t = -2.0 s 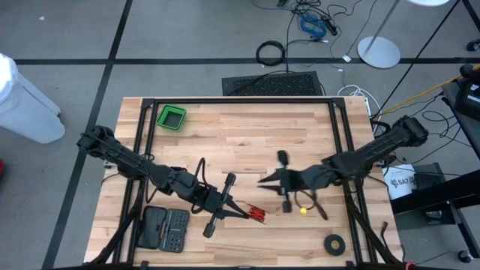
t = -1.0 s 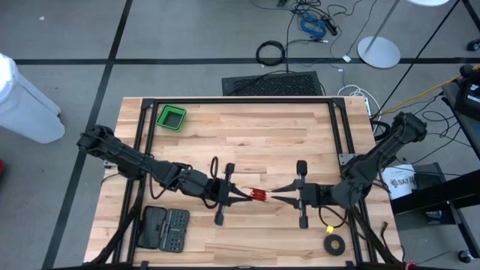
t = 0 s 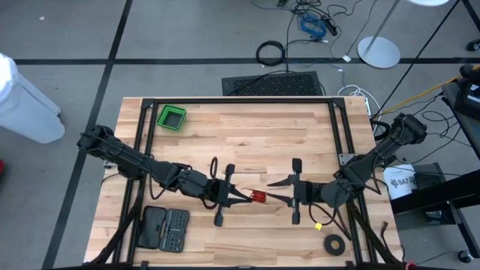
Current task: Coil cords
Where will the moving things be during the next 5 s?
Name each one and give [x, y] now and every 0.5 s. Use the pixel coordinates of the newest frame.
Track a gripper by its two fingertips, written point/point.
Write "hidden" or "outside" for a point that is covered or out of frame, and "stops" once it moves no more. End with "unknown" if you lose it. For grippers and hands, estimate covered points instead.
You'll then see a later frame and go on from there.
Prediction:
robot's left gripper: [252, 200]/[252, 200] [251, 201]/[251, 201] [251, 196]/[250, 203] [238, 187]/[238, 195] [244, 181]/[245, 189] [248, 181]/[248, 189] [248, 183]/[248, 186] [247, 186]/[247, 186] [243, 187]/[243, 187] [243, 186]/[243, 188] [243, 187]/[243, 191]
robot's right gripper: [267, 194]/[267, 187] [261, 192]/[261, 191] [262, 188]/[262, 188] [266, 184]/[266, 184] stops

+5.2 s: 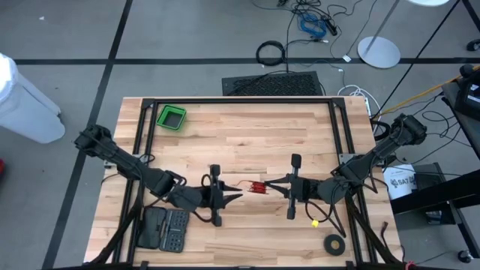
spool of red wire: [258, 187] [258, 187] [258, 187] [258, 187] [259, 188] [260, 188] [260, 188] [260, 187] [262, 184] [264, 176] [267, 174]
robot's left gripper: [242, 190]/[242, 194] [234, 189]/[234, 194] [245, 180]/[246, 183] [246, 181]/[246, 181] [251, 183]/[251, 183] [250, 185]/[250, 186] [237, 186]/[238, 189] [235, 180]/[237, 184] [243, 180]/[244, 184] [230, 148]/[231, 152] [239, 176]/[239, 180]
robot's right gripper: [265, 183]/[265, 183] [264, 183]/[264, 183] [265, 183]/[265, 183] [265, 183]/[265, 183] [264, 183]/[264, 183] [264, 183]/[264, 183] [264, 183]/[264, 183] [265, 183]/[265, 183] [266, 180]/[266, 180] [267, 173]/[267, 173] [272, 170]/[272, 170]

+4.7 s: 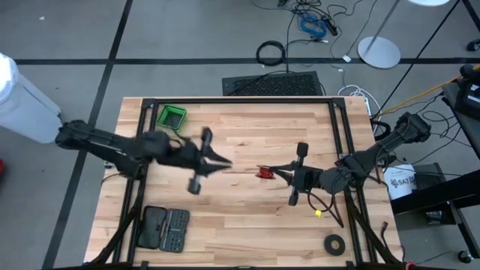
robot's left gripper: [233, 161]/[233, 165] [246, 164]/[246, 168] [252, 171]/[252, 178] [252, 162]/[254, 173] [253, 164]/[254, 174] [249, 165]/[251, 175] [255, 162]/[257, 172] [258, 159]/[259, 169] stops

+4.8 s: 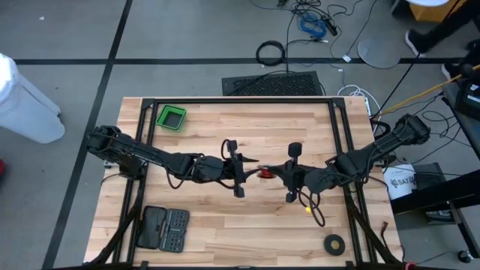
spool of red wire: [266, 173] [268, 174] [269, 173] [269, 173] [265, 168] [256, 160] [246, 150] [241, 156] [241, 155] [241, 158] [240, 161]
robot's left gripper: [259, 161]/[260, 168] [259, 161]/[260, 169] [264, 164]/[264, 166] [264, 165]/[264, 165] [259, 163]/[259, 163] [249, 155]/[249, 155] [240, 146]/[240, 146] [237, 150]/[237, 150] [236, 150]/[236, 151] [238, 153]/[237, 155] [237, 152]/[236, 155]
robot's right gripper: [269, 168]/[269, 168] [268, 169]/[268, 169] [268, 169]/[268, 169] [268, 169]/[268, 169] [275, 167]/[276, 162] [283, 162]/[284, 156] [292, 151]/[294, 145] [294, 151]/[296, 145] [294, 150]/[296, 145] [294, 144]/[296, 138] [294, 142]/[296, 137]

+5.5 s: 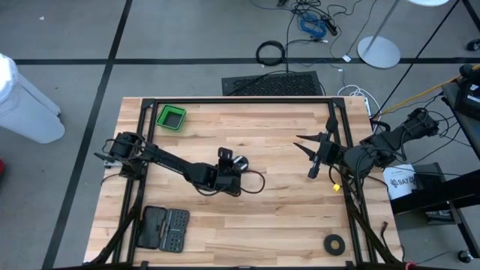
robot's left gripper: [233, 159]/[232, 163] [232, 151]/[233, 156] [221, 154]/[222, 155] [217, 157]/[217, 157] [201, 156]/[201, 156] [202, 154]/[202, 154] [199, 150]/[199, 150] [194, 152]/[194, 152] [188, 151]/[188, 151] [187, 151]/[187, 151] [187, 158]/[187, 158]
robot's right gripper: [294, 142]/[296, 137] [292, 148]/[294, 143] [291, 160]/[291, 160] [299, 168]/[299, 168] [303, 170]/[303, 170] [297, 178]/[297, 178] [295, 173]/[295, 173] [294, 169]/[294, 169] [294, 165]/[294, 165] stops

